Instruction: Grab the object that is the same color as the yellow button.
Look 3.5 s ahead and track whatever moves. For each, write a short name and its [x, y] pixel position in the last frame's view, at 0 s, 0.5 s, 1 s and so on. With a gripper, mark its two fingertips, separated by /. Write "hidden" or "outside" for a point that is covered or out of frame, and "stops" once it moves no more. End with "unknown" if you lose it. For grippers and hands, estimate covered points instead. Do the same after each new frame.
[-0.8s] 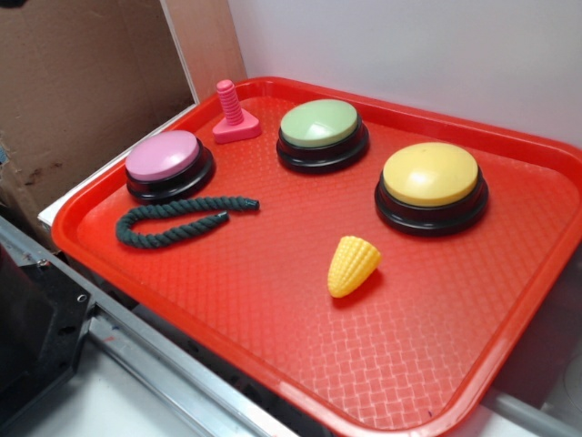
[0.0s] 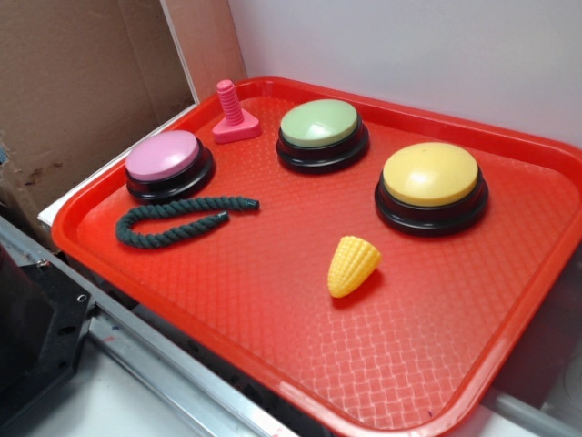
yellow toy corn: [352, 265] [352, 265] [352, 265] [351, 265] [349, 264] [348, 264] [352, 270] [350, 278]
robot's right gripper: outside outside [348, 168]/[398, 225] [348, 258]/[390, 306] [345, 241]/[395, 277] [337, 254]/[387, 295] [355, 262]/[395, 304] [350, 271]/[385, 311]

